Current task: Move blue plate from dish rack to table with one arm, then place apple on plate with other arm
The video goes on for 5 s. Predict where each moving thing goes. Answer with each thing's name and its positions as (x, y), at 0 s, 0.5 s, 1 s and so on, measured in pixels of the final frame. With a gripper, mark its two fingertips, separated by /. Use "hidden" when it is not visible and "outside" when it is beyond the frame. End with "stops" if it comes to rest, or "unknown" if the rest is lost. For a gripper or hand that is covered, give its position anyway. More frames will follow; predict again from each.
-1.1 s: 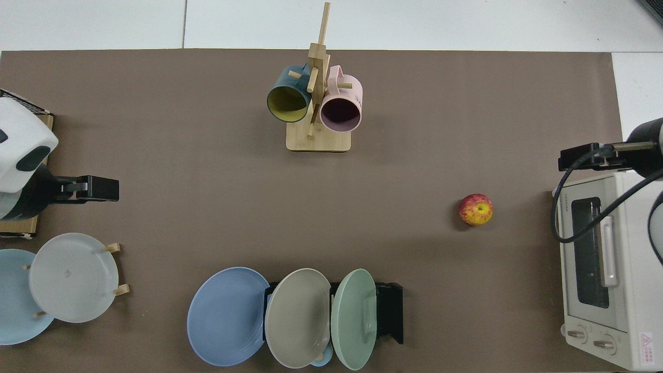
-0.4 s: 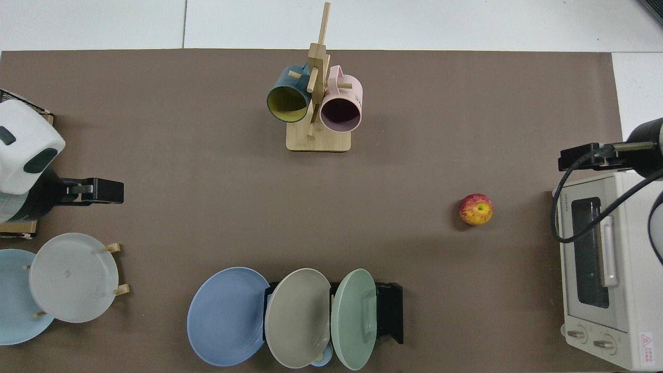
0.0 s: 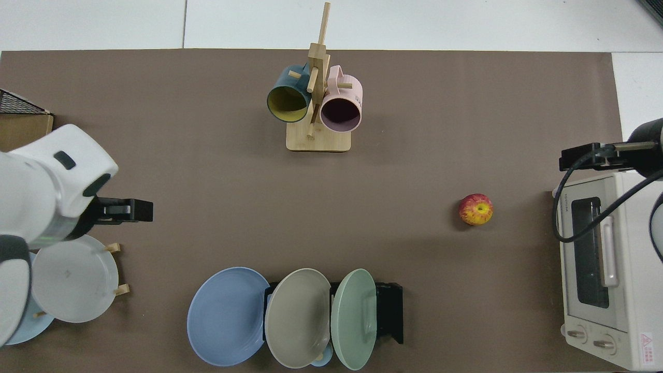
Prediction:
blue plate: (228, 316) (228, 316) (228, 316) (228, 316) (230, 315) (229, 310) (212, 283) (243, 225) (294, 201) (319, 211) (317, 212)
red-yellow apple: (476, 209) (476, 209) (476, 209) (476, 209) (476, 209) (475, 209) (474, 208) (480, 203) (495, 198) (516, 195) (510, 197)
robot's left gripper: (140, 213)/(78, 214) (201, 283)/(147, 289) (204, 296)/(155, 300) (209, 307)/(167, 309) (190, 310)/(188, 310) (199, 322)/(196, 323) (163, 311)/(160, 312) (192, 223)/(189, 224) (263, 217)/(260, 218) (284, 225)/(282, 226) (287, 223)/(275, 228)
robot's right gripper: (620, 165)/(564, 165) (614, 173)/(559, 174) (553, 194)/(505, 193) (515, 208)/(474, 208) (504, 210)/(466, 209) (498, 211)/(461, 210) (490, 212)/(458, 212) (489, 206)/(461, 205) (506, 199)/(475, 198) (527, 199)/(492, 199) (518, 201)/(483, 201)

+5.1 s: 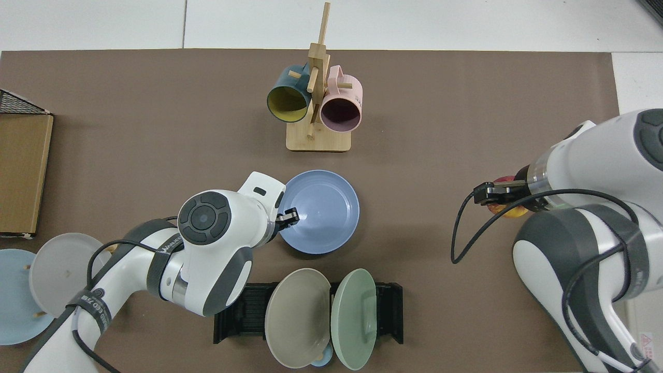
red-yellow apple: (509, 197) (496, 199) (426, 210) hidden hidden hidden (321, 221) stops
robot's left gripper: (287, 223)/(271, 229) (232, 200)/(186, 209) (136, 191)/(80, 197) (110, 193)/(51, 198) (115, 189)/(58, 193) (107, 187)/(50, 192) (106, 187)/(49, 192) (106, 187)/(49, 192) (107, 187)/(49, 192) (113, 187)/(57, 192) (114, 185)/(58, 190)
robot's right gripper: (518, 201)/(483, 201) (506, 203)/(472, 203) (436, 216)/(403, 213) (381, 221)/(351, 216) (345, 230)/(319, 224) (337, 229)/(310, 221) (341, 219)/(304, 208) (395, 174)/(349, 168) (485, 140)/(438, 141) (599, 135)/(549, 139) (634, 162)/(582, 165)

